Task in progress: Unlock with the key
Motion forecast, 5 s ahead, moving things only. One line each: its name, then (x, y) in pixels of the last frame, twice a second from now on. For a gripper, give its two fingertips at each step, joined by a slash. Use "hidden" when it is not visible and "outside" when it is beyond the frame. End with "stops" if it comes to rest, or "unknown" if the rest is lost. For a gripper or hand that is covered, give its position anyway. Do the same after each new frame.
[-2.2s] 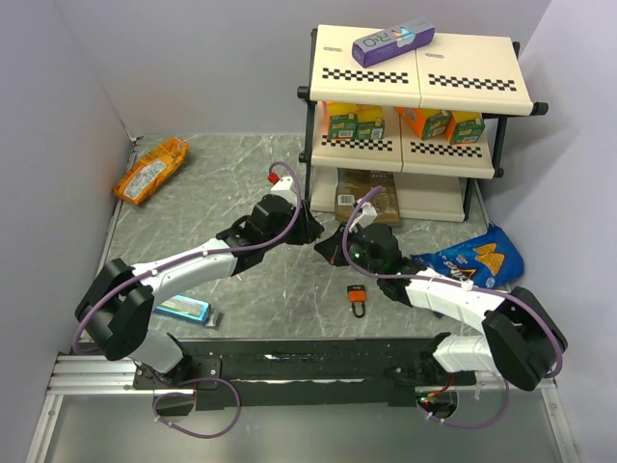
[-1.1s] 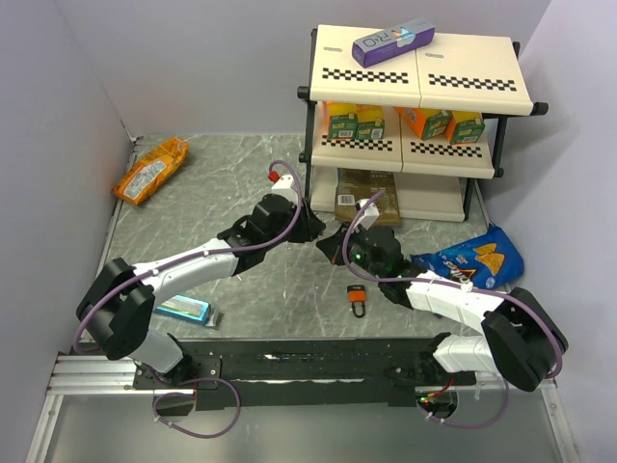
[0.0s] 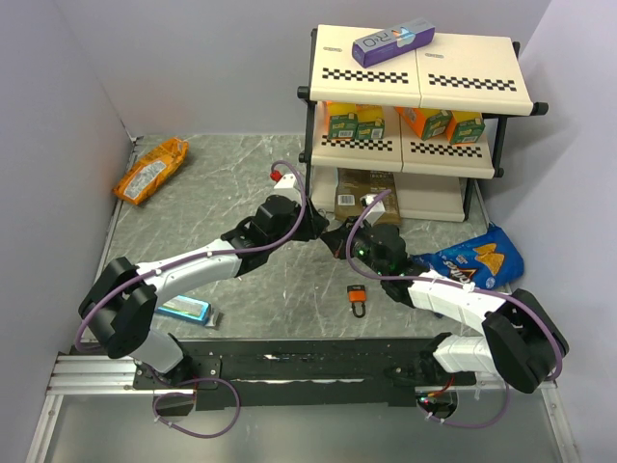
small brass padlock: (322, 220) (324, 216) (326, 211) (328, 208) (329, 206) (331, 204) (332, 203) (333, 210) (333, 237) (330, 264) (321, 284)
robot's left gripper: (319, 223)/(328, 223) (321, 219)/(329, 220) (322, 214)/(331, 214) (325, 210)/(333, 211) (329, 207)/(336, 208) (330, 206)/(337, 208) (331, 205)/(338, 208) (331, 211)/(338, 213) (329, 235)/(337, 237) (328, 256)/(333, 261) (322, 279)/(321, 284)
robot's right gripper: (323, 233)/(323, 233) (324, 228)/(324, 228) (326, 222)/(326, 222) (328, 219)/(328, 219) (331, 216)/(331, 216) (331, 215)/(331, 215) (333, 214)/(333, 214) (335, 221)/(335, 221) (342, 242)/(354, 239) (341, 251)/(354, 232) (333, 279)/(336, 254)

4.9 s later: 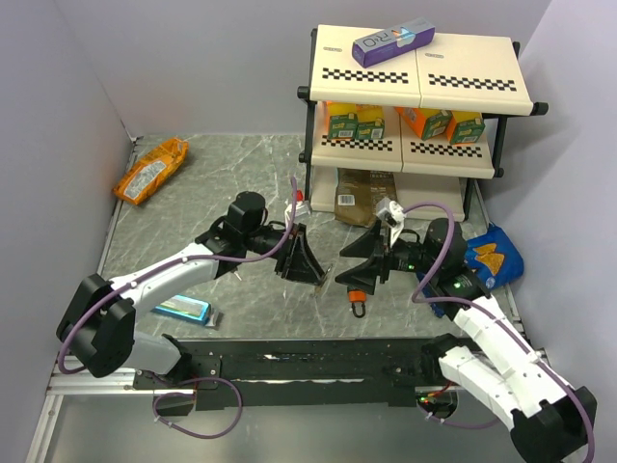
small brass padlock: (322, 283) (319, 287) (318, 288) (318, 288) (315, 284) (318, 272) (319, 263) (311, 260) (283, 257) (256, 221) (250, 201)
robot's left gripper: (323, 277)/(322, 282) (321, 282)/(319, 287) (322, 282)/(319, 287) (322, 281)/(320, 286) (320, 274)/(321, 280) (313, 261)/(319, 269) (309, 258)/(317, 264) (302, 259)/(310, 265) (280, 247)/(289, 250) (249, 217)/(257, 218) (244, 194)/(252, 194)
robot's right gripper: (335, 277)/(339, 253) (325, 286)/(325, 263) (322, 278)/(321, 267) (322, 279)/(322, 269) (320, 269)/(320, 268) (319, 256)/(319, 256) (318, 253)/(318, 253) (326, 243)/(338, 241) (344, 241)/(358, 240) (347, 245)/(361, 243) (349, 246)/(363, 243)

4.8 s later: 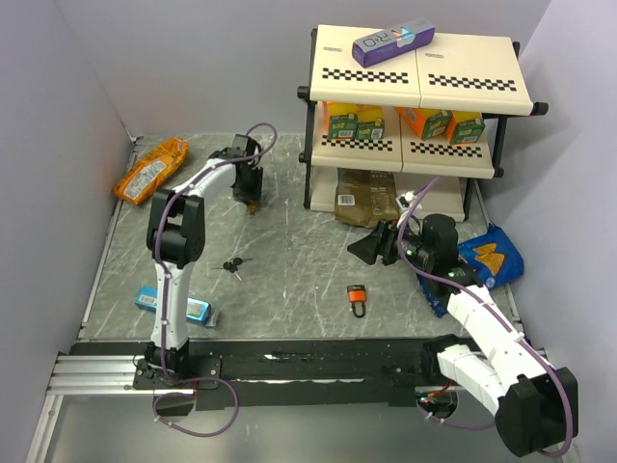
small brass padlock: (253, 206) (246, 193) (244, 188) stops
robot's left gripper: (249, 204)/(258, 204) (239, 189)/(248, 189) (234, 188)/(252, 188) (234, 184)/(262, 183) (204, 171)/(237, 172) (186, 187)/(221, 184) (173, 186)/(208, 179) (177, 186)/(212, 180) stops
robot's right gripper: (348, 246)/(362, 244) (350, 245)/(363, 242) (349, 246)/(365, 243) (352, 247)/(369, 245) (354, 247)/(372, 241) (275, 253)/(290, 237) (235, 255)/(246, 238) (219, 259)/(229, 240) (219, 266)/(228, 250) (221, 267)/(230, 251) (225, 270)/(233, 255)

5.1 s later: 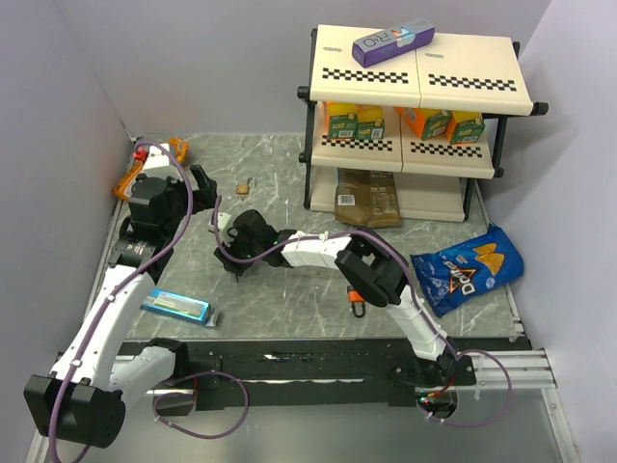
bunch of black-headed keys: (232, 268) (237, 270) (241, 273) (255, 276) hidden hidden hidden hidden hidden hidden (306, 251)
robot's left gripper: (180, 187)/(214, 182) (182, 187)/(216, 182) (185, 188)/(219, 183) (189, 189)/(223, 184) (229, 203)/(257, 201) (267, 225)/(288, 225) (282, 240)/(298, 239) (291, 245)/(303, 243) (300, 248)/(307, 246) (305, 249)/(306, 248) (305, 248)/(305, 248)
robot's right gripper: (225, 271)/(234, 255) (228, 269)/(235, 256) (233, 268)/(237, 261) (255, 272)/(259, 266) (277, 272)/(282, 266) (289, 264)/(294, 258) (297, 254)/(302, 249) stops

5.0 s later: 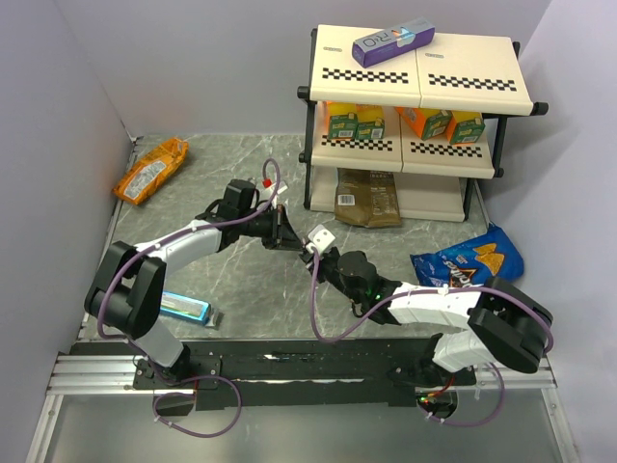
bunch of black-headed keys: (306, 251) (306, 248) (308, 252) (316, 266) (316, 267) (323, 263) (341, 253) (366, 245) (394, 252) (399, 253) (400, 253)
robot's left gripper: (305, 248)/(305, 248) (302, 240)/(302, 240) (311, 245)/(311, 245) (317, 254)/(317, 254) (317, 255)/(317, 255) (311, 245)/(320, 259) (311, 241)/(323, 264) (326, 267)/(340, 290) (348, 275)/(361, 299) (348, 281)/(360, 304) (355, 288)/(361, 299)
robot's right gripper: (299, 254)/(305, 248) (305, 260)/(321, 245) (319, 255)/(326, 243) (313, 264)/(315, 257) (315, 260)/(315, 260) (316, 258)/(316, 258) (332, 245)/(332, 245) (368, 238)/(368, 238) (397, 243)/(397, 243) (402, 245)/(402, 245) (403, 244)/(403, 244)

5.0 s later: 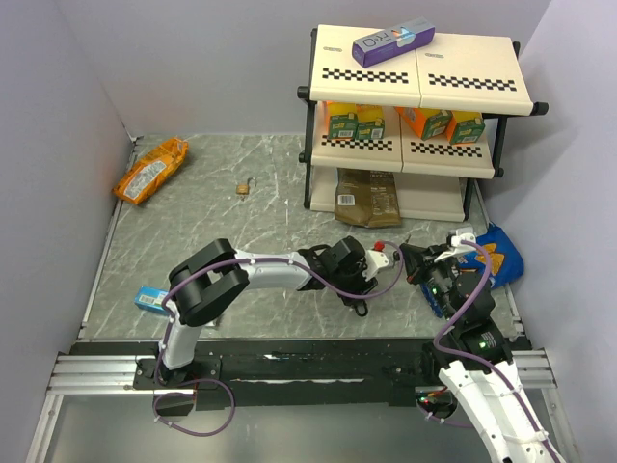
orange and black padlock: (357, 300) (336, 287) (305, 275) (302, 276) hidden hidden hidden hidden (311, 278) hidden hidden
robot's left gripper: (355, 287)/(361, 300) (341, 278)/(351, 288) (292, 270)/(305, 272) (280, 275)/(305, 274) (292, 282)/(321, 282) (300, 289)/(329, 289) (310, 291)/(338, 293) (324, 282)/(351, 287) (302, 293)/(330, 297) (305, 288)/(334, 292) (311, 275)/(340, 280)

